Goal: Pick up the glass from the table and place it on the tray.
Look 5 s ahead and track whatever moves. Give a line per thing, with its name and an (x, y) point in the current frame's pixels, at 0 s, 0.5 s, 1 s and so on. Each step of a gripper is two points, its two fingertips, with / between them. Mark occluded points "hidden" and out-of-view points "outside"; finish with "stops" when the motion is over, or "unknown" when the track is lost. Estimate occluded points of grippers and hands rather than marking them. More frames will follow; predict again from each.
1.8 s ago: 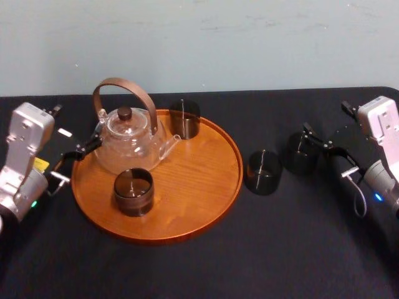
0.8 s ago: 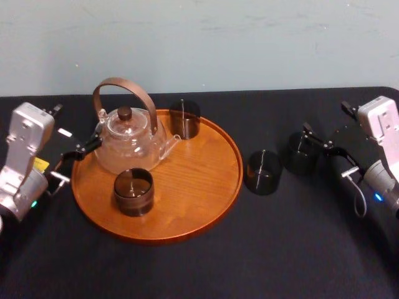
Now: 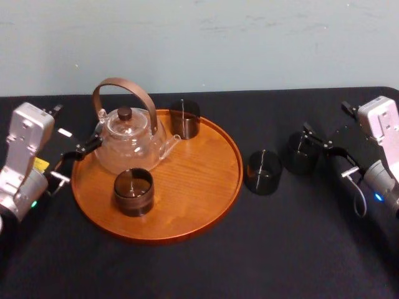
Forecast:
robot's right gripper: (307, 121)/(343, 102) (306, 122)/(341, 103) (292, 132)/(325, 111) (267, 158)/(295, 136) (253, 173)/(280, 151) (257, 173)/(284, 151) (261, 186)/(289, 168) (260, 180)/(288, 163) (253, 173)/(280, 157) (249, 173)/(275, 157) (247, 173)/(273, 157)

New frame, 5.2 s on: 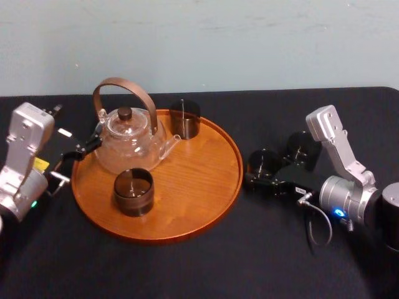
smoky glass cup: (264, 171) (264, 171) (262, 168) (243, 165) (211, 164) (198, 168) (193, 174) (188, 180) (187, 184) stops
robot's right gripper: (247, 172)/(272, 157) (248, 172)/(272, 157) (246, 169)/(269, 154) (226, 168)/(249, 149) (193, 167)/(216, 148) (181, 171)/(204, 152) (176, 179)/(199, 159) (171, 184)/(193, 165) (170, 186)/(192, 167) (170, 187)/(194, 165) (173, 185)/(197, 164)

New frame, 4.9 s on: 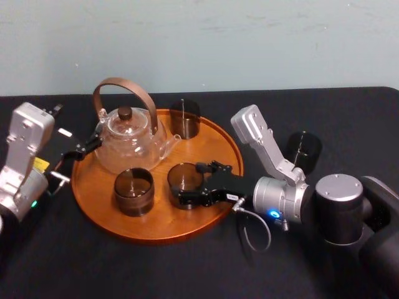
robot's right gripper: (172, 186)/(196, 165) (179, 185)/(203, 162) (200, 186)/(225, 163) (244, 188)/(270, 169) (288, 165)/(317, 152) (302, 156)/(332, 147) (301, 154)/(329, 145) (294, 154)/(323, 144) (291, 153)/(319, 143) (287, 149)/(315, 139) (285, 148)/(312, 139)

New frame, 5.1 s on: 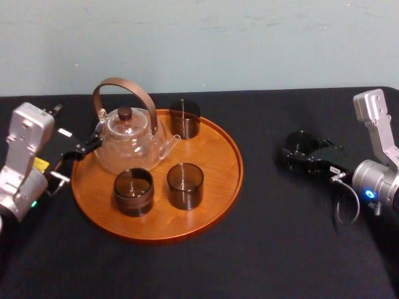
smoky glass cup: (300, 153) (301, 152) (301, 152) (299, 146) (280, 134) (251, 127) (233, 128) (228, 131) (223, 135) (220, 140) (217, 144)
robot's right gripper: (285, 148)/(312, 139) (286, 148)/(311, 139) (286, 148)/(312, 139) (285, 142)/(309, 133) (265, 130)/(289, 118) (228, 123)/(251, 108) (217, 126)/(239, 111) (213, 130)/(235, 115) (208, 134)/(230, 119) (205, 139)/(226, 124) (202, 144)/(223, 128)

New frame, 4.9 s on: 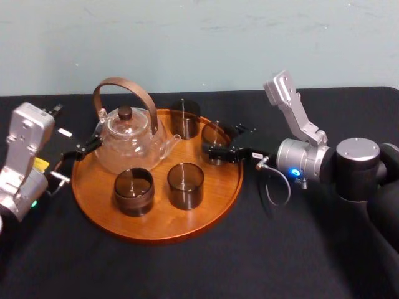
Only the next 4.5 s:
robot's right gripper: (203, 142)/(223, 127) (201, 145)/(222, 130) (202, 146)/(222, 130) (202, 147)/(223, 132) (201, 148)/(224, 131) (203, 144)/(225, 127) (211, 132)/(234, 113) (238, 122)/(264, 104) (275, 115)/(303, 100) (288, 116)/(316, 103)

